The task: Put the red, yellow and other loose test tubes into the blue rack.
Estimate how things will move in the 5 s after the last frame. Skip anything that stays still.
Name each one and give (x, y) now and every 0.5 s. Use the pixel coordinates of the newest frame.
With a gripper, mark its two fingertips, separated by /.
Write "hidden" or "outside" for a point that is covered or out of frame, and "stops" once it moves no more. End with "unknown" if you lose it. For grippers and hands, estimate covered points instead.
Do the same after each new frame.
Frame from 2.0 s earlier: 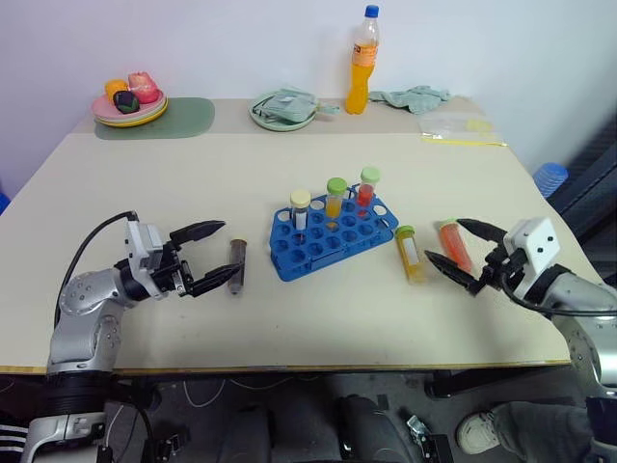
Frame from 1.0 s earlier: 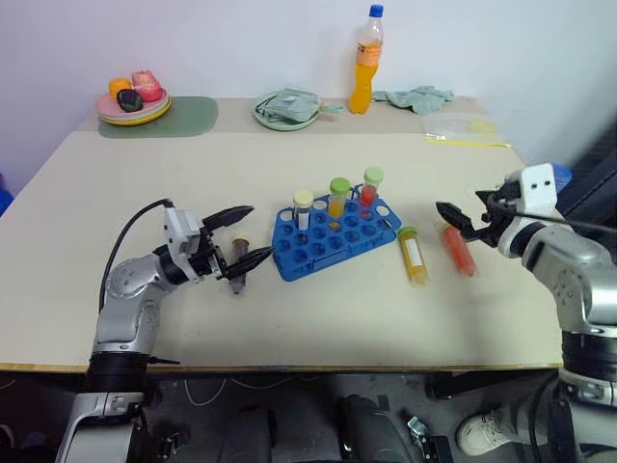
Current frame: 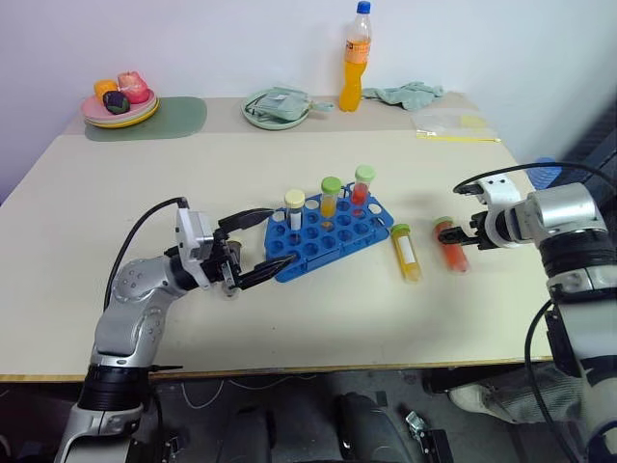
red test tube with green cap: (451, 245) (459, 245) (449, 175) (412, 172) (387, 198) (389, 195) (386, 197) (385, 201) (382, 214) stops
left gripper: (276, 210)/(298, 256) (269, 218)/(292, 260) (265, 212)/(287, 255) (263, 201)/(282, 243) (257, 207)/(278, 250) (257, 205)/(279, 249) (258, 203)/(280, 246) (260, 201)/(282, 245) (260, 202)/(283, 245) (262, 205)/(284, 249) (263, 211)/(284, 254)
right gripper: (438, 237)/(460, 231) (442, 239)/(450, 229) (435, 161)/(459, 158) (405, 155)/(427, 158) (379, 181)/(400, 183) (382, 178)/(404, 181) (379, 180)/(401, 182) (376, 185)/(397, 187) (360, 195)/(395, 186) (398, 207)/(434, 202) (402, 251)/(424, 250)

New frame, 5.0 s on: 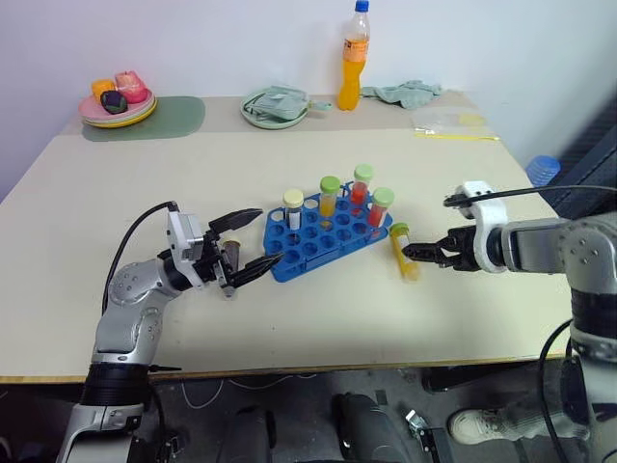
yellow test tube with green cap: (405, 253) (409, 253) (410, 253) (410, 253) (426, 238) (468, 161) (411, 147) (344, 191) (349, 205) (348, 211) (349, 210)
left gripper: (263, 211)/(284, 254) (269, 202)/(293, 244) (273, 198)/(303, 238) (273, 199)/(302, 239) (270, 202)/(296, 244) (265, 204)/(288, 246) (254, 212)/(276, 251) (252, 217)/(269, 255) stops
right gripper: (402, 251)/(424, 250) (390, 258)/(413, 251) (381, 250)/(410, 240) (392, 251)/(409, 241) (414, 235)/(422, 223) (457, 158)/(475, 155) (398, 137)/(426, 142) (334, 184)/(359, 182) (336, 199)/(360, 196) stops

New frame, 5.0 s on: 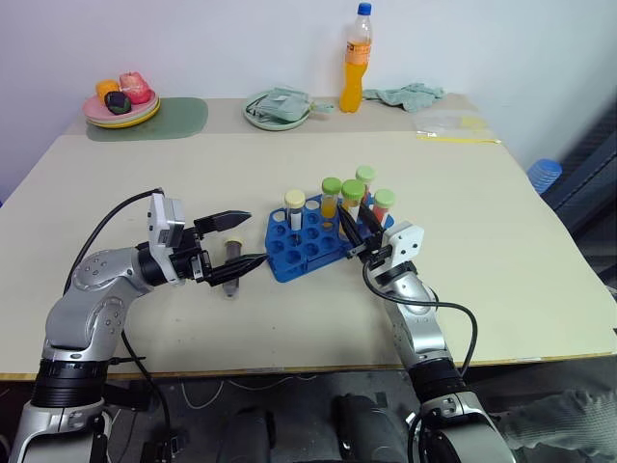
yellow test tube with green cap: (349, 210) (346, 215) (347, 226) (348, 226) (351, 226) (351, 226) (348, 226) (352, 226) stops
dark test tube with cream cap: (232, 266) (232, 266) (232, 266) (232, 266) (234, 265) (234, 265) (231, 266) (237, 266) (241, 266) (235, 212) (287, 200)
left gripper: (252, 214)/(269, 255) (253, 213)/(269, 254) (251, 217)/(270, 257) (228, 219)/(256, 248) (202, 229)/(240, 245) (196, 218)/(223, 239) (218, 230)/(243, 257) (232, 239)/(249, 258) (243, 247)/(254, 259) (232, 199)/(247, 207) (281, 188)/(299, 200)
right gripper: (337, 204)/(360, 201) (335, 210)/(358, 205) (322, 216)/(361, 199) (352, 217)/(387, 184) (350, 224)/(382, 182) (334, 230)/(364, 188) (334, 228)/(364, 186) (333, 228)/(364, 187) (333, 228)/(364, 187) (351, 230)/(382, 190) (366, 245)/(395, 206)

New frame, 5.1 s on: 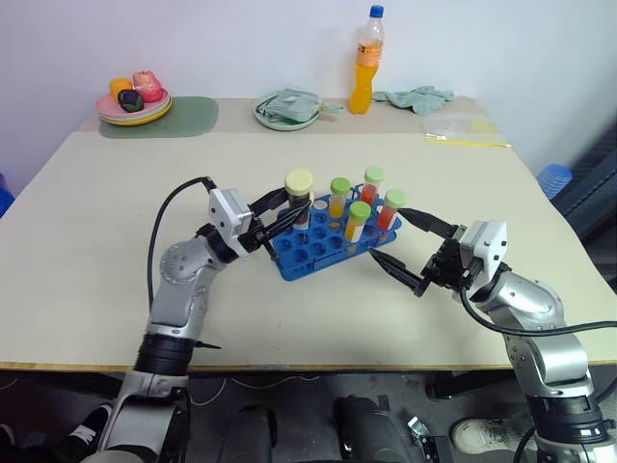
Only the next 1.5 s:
dark test tube with cream cap: (300, 200) (312, 213) (319, 225) (327, 237)
left gripper: (294, 187)/(312, 201) (306, 203)/(322, 217) (314, 213)/(330, 227) (322, 224)/(337, 237)
right gripper: (368, 249)/(397, 209) (373, 252)/(402, 212) (380, 254)/(409, 215) (387, 257)/(416, 218)

